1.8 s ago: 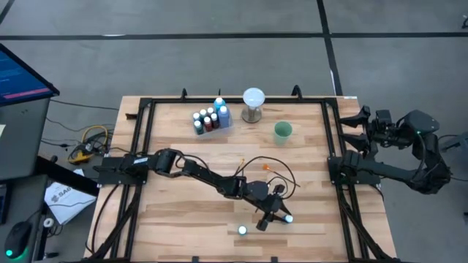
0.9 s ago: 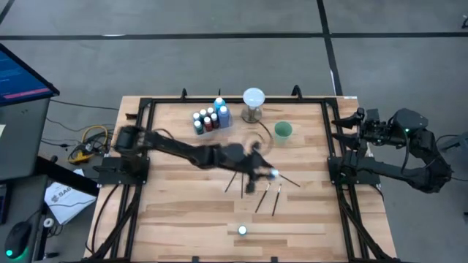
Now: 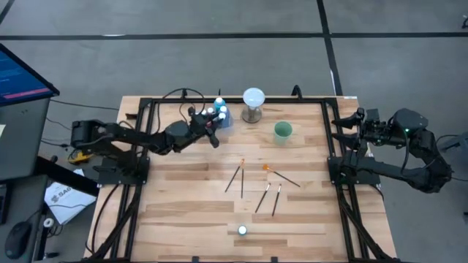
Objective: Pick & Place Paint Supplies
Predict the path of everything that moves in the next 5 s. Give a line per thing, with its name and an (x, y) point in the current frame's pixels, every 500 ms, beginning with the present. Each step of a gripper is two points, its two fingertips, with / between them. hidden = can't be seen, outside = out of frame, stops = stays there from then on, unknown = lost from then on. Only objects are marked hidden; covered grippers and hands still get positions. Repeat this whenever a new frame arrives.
blue paint bottle with white cap: (221, 121) (219, 121) (213, 130) (210, 133) stops
teal paint bottle with white cap: (242, 230) (242, 230) (242, 230) (242, 230) (242, 230) (242, 230) (242, 230) (242, 230) (241, 227) (232, 190) (220, 131)
robot's left gripper: (220, 114)/(223, 118) (221, 113)/(224, 117) (218, 121)/(220, 123) (209, 134)/(213, 142) (207, 129)/(210, 137) (188, 131)/(189, 139) (180, 133)/(179, 143) (180, 136)/(179, 146) (180, 137)/(179, 146) (177, 135)/(175, 143) (173, 134)/(172, 142)
robot's right gripper: (330, 133)/(331, 122) (330, 134)/(331, 122) (330, 135)/(330, 123) (326, 132)/(328, 122) (296, 145)/(299, 134) (265, 207)/(263, 193) (247, 232)/(245, 217) (243, 237)/(239, 221) (241, 231)/(239, 225) (225, 190)/(226, 184) (221, 132)/(223, 127)

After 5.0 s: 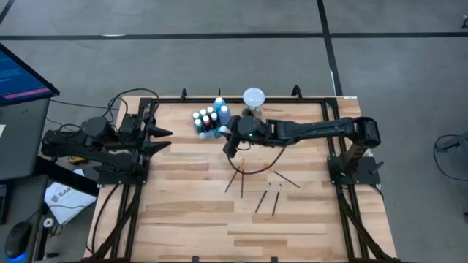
robot's left gripper: (173, 134)/(172, 142) (173, 134)/(172, 142) (173, 134)/(172, 142) (173, 134)/(172, 142) (173, 134)/(172, 142) (173, 134)/(172, 142) (173, 134)/(172, 142) (173, 134)/(172, 142) (162, 130)/(160, 139) (155, 131)/(155, 135) (171, 142)/(171, 142)
robot's right gripper: (221, 132)/(223, 127) (216, 126)/(220, 121) (218, 125)/(221, 121) (218, 120)/(222, 116) (218, 120)/(222, 116) (219, 120)/(223, 116) (217, 125)/(222, 120) (222, 125)/(229, 116) (261, 156)/(266, 146) (263, 174)/(267, 165) (262, 170)/(267, 162)

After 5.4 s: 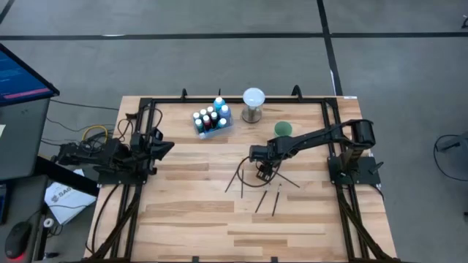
wide orange-bristled paintbrush: (282, 176) (282, 174) (281, 175) (269, 133) (280, 113) (282, 117) (282, 122) (280, 125) (278, 128) stops
robot's right gripper: (264, 168)/(268, 160) (265, 170)/(269, 163) (263, 166)/(263, 165) (258, 126)/(258, 126) (279, 94)/(279, 94) (284, 102)/(284, 102) (283, 107)/(284, 107) (280, 115)/(288, 111) (284, 164)/(293, 161) (282, 182)/(294, 180) (277, 183)/(288, 182)

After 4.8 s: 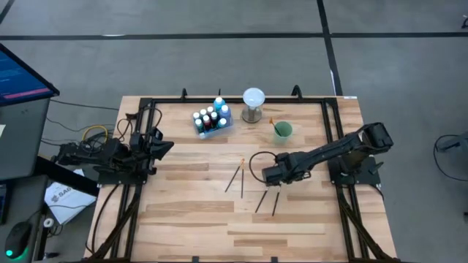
thin black paintbrush: (276, 200) (276, 200) (278, 200) (285, 198) (282, 186) hidden hidden hidden (284, 123) stops
robot's left gripper: (174, 143)/(174, 144) (174, 144)/(174, 144) (175, 144)/(175, 144) (179, 146)/(179, 147) (183, 149)/(183, 149) (173, 142)/(173, 142) (167, 138)/(167, 138) (167, 138)/(167, 138) (167, 138)/(167, 138) (167, 138)/(167, 138) (174, 143)/(174, 143)
robot's right gripper: (277, 180)/(289, 178) (276, 186)/(287, 185) (281, 186)/(283, 186) (285, 182)/(285, 182) (282, 168)/(282, 168) (279, 132)/(279, 132) (294, 102)/(294, 102) (288, 106)/(288, 106) (287, 102)/(287, 102) (286, 106)/(286, 106) (284, 107)/(284, 107)

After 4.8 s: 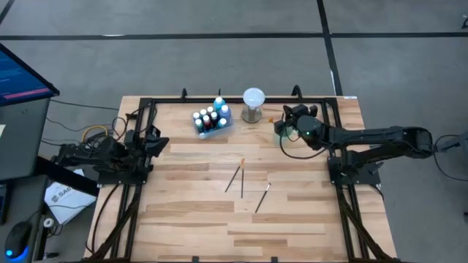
thin black paintbrush: (263, 198) (263, 198) (263, 198) (263, 198) (263, 198) (264, 199) (271, 196) (271, 170) (282, 128) (282, 118) (281, 125)
robot's left gripper: (169, 139)/(169, 139) (181, 153)/(181, 154) (183, 158)/(183, 158) stops
robot's right gripper: (284, 106)/(284, 106) (283, 107)/(286, 105) (277, 118)/(285, 114) (274, 177)/(284, 176) (262, 180)/(273, 181) (267, 186)/(273, 187) (271, 182)/(271, 182) (268, 153)/(268, 153) (284, 107)/(284, 107) (286, 100)/(286, 100) (283, 110)/(283, 110)

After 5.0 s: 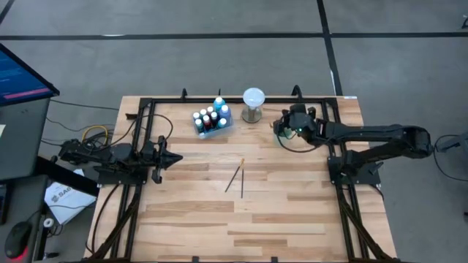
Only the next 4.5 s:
thin orange-tipped paintbrush: (234, 176) (234, 176) (234, 176) (234, 176) (236, 175) (242, 174) (247, 172) stops
thin orange-tipped paintbrush: (242, 180) (242, 180) (242, 180) (242, 180) (242, 180) (246, 180) (250, 177) (250, 172) (252, 174) (275, 165)
robot's right gripper: (283, 110)/(283, 110) (273, 118)/(281, 114) (250, 157)/(257, 153) (240, 164)/(251, 159) (236, 168)/(247, 163) (244, 170)/(248, 168) (246, 166)/(246, 166) (256, 178)/(256, 178) (264, 178)/(266, 174) (295, 176)/(296, 171)

